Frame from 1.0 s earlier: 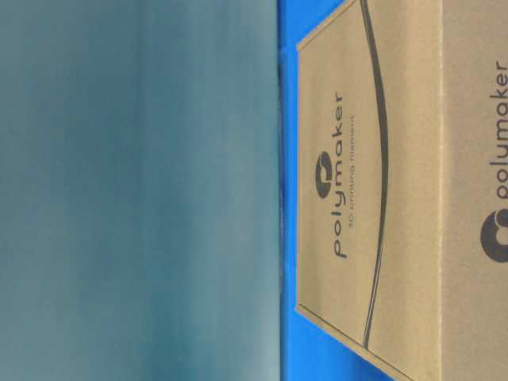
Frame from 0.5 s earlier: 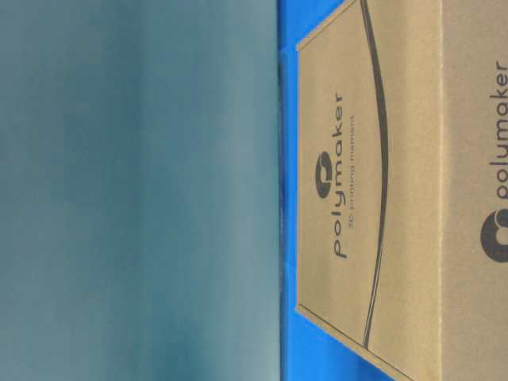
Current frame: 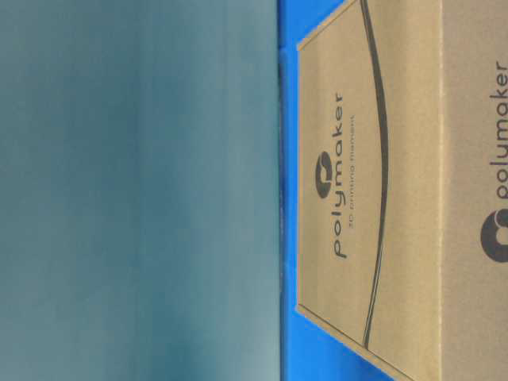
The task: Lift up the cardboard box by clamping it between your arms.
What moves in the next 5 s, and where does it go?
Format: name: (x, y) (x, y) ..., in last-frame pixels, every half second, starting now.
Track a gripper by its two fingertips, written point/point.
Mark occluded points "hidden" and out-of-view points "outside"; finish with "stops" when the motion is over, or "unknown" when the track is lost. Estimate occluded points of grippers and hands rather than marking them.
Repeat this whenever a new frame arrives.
brown Polymaker cardboard box: (417, 183) (417, 183) (417, 183) (417, 182) (416, 181) (398, 180) (337, 181) (251, 179) (182, 177) (80, 174) (45, 173)
left gripper: outside outside (395, 366)/(409, 379) (389, 355)/(405, 368) (383, 346)/(398, 360) (358, 344)/(373, 357) (283, 343)/(297, 358) (203, 344)/(211, 363) (151, 343)/(154, 363) (73, 346)/(71, 367) (42, 348)/(38, 370)
right gripper: outside outside outside (385, 17)/(398, 2) (385, 17)/(398, 3) (367, 17)/(380, 3) (298, 12)/(307, 1) (230, 8)/(237, 0) outside outside outside

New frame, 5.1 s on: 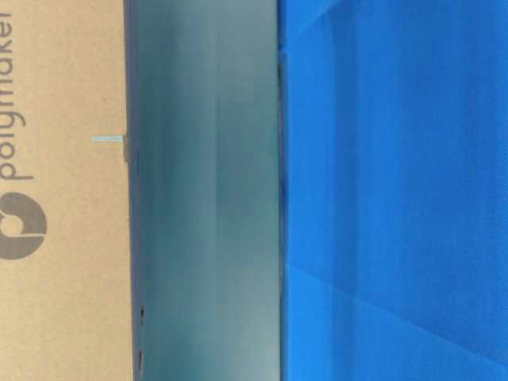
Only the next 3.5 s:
brown Polymaker cardboard box: (41, 173) (113, 175) (225, 180) (338, 185) (383, 179) (403, 177) (412, 179) (413, 181)
left gripper: (38, 348)/(34, 370) (99, 346)/(99, 368) (196, 345)/(202, 362) (294, 343)/(306, 357) (345, 338)/(360, 352) (371, 336)/(387, 351) (382, 340)/(397, 356) (383, 344)/(398, 359)
right gripper: outside outside outside (312, 14)/(322, 1) (340, 9)/(352, 0) (366, 9)/(380, 0) (380, 13)/(393, 1) (382, 15)/(395, 2)

